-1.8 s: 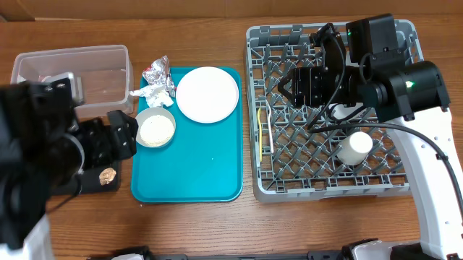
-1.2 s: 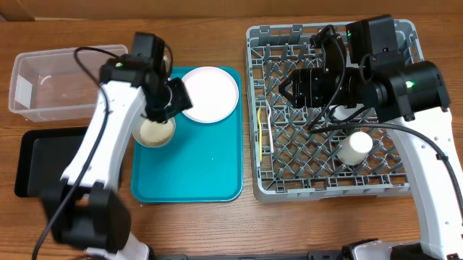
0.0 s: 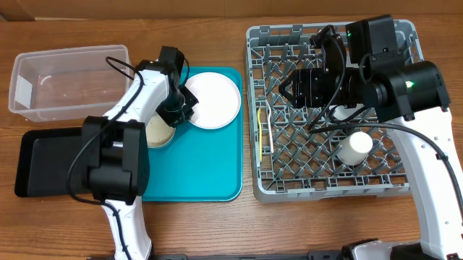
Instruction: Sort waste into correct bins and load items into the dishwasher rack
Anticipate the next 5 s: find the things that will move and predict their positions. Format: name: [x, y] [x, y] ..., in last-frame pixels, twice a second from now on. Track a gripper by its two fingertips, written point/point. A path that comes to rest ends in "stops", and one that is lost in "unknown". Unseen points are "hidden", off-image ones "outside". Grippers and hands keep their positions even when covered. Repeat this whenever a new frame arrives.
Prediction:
pale pink plate: [211, 100] [197, 88] [195, 104] [195, 111] [271, 101] [345, 92] [334, 98] [334, 104] stops
robot's left gripper: [188, 119]/[188, 119] [165, 106]/[165, 106] [154, 124]/[155, 124] [156, 131]/[159, 130] [124, 136]/[167, 120] [71, 138]/[123, 117] [81, 136]/[132, 115] [83, 134]/[135, 114] [107, 138]/[142, 127] [132, 137]/[157, 130] [167, 148]/[177, 146]
robot's right gripper: [279, 92]/[305, 89] [275, 93]/[301, 90] [227, 108]/[246, 96] [228, 106]/[230, 104] [293, 96]/[296, 95] [374, 92]/[377, 93] [348, 95]/[351, 95] [336, 85]/[371, 87] [319, 89]/[361, 91] [298, 97]/[336, 96] [295, 97]/[329, 94]

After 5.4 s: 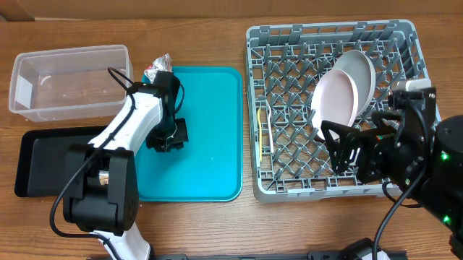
small grey bowl: hidden hidden [155, 122] [155, 122] [153, 130] [122, 144] [71, 150] [73, 147] [70, 148] [72, 148] [64, 151]
white rice: hidden hidden [156, 126] [156, 126] [154, 134] [122, 148] [68, 156] [70, 155] [74, 166] [78, 174] [77, 174]
robot's left gripper: [170, 150]/[177, 148] [154, 143]/[179, 139] [157, 124]/[177, 123] [170, 124]/[179, 123] [173, 131]/[173, 131] [137, 131]/[138, 131] [80, 133]/[80, 133] [77, 136]/[77, 135] [74, 139]/[74, 139] [66, 139]/[66, 139] [57, 148]/[57, 148]
robot's right gripper: [323, 122]/[373, 114] [348, 125]/[401, 119] [348, 132]/[402, 126] stops

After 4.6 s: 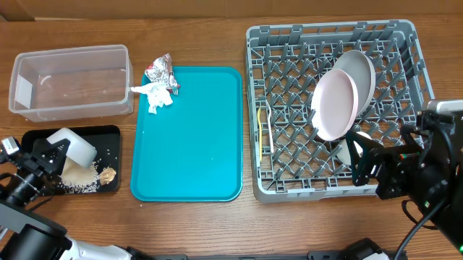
small grey bowl: [72, 148] [63, 152] [53, 144] [93, 91] [223, 63] [283, 62] [291, 66] [282, 75] [275, 79] [268, 80] [268, 80]
robot's left gripper: [67, 141]/[67, 141] [56, 148]/[56, 148] [57, 146]/[57, 146] [88, 108]/[88, 109] [243, 79]/[243, 79] [296, 56]/[296, 56] [298, 74]/[298, 74] [283, 78]/[284, 78] [256, 81]/[268, 72] [208, 96]/[237, 89] [181, 95]/[182, 95]

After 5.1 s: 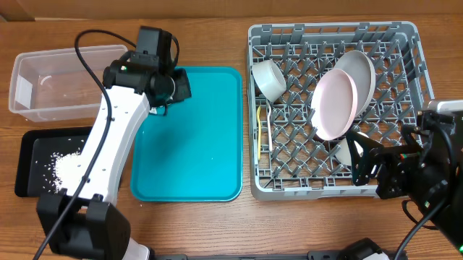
crumpled white napkin: [155, 96] [155, 96] [153, 105] [131, 102] [102, 93] [95, 91] [95, 91] hidden [95, 91] hidden hidden
crumpled foil wrapper: hidden hidden [163, 79] [163, 79] [163, 80] [163, 80] hidden hidden [93, 89] hidden hidden
robot's left gripper: [176, 91]/[179, 91] [142, 100]/[174, 93] [156, 105]/[156, 105] [126, 73]/[126, 73] [114, 70]/[142, 61] [149, 84]/[178, 80] [166, 99]/[167, 99] [110, 64]/[110, 64] [83, 77]/[108, 67] [121, 97]/[158, 96] [124, 113]/[175, 114]

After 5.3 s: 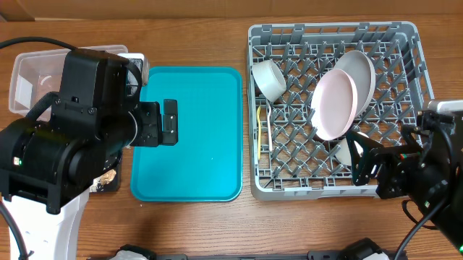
robot's left gripper: [125, 113]/[175, 114] [124, 113]/[175, 115] [125, 114]/[176, 115] [125, 113]/[176, 115] [125, 113]/[176, 115] [90, 101]/[144, 96] [103, 154]/[149, 154] [120, 155]/[160, 156] stops
robot's right gripper: [349, 132]/[403, 126] [372, 95]/[427, 99] [332, 131]/[370, 129] [323, 146]/[357, 142] [321, 148]/[354, 146] stops

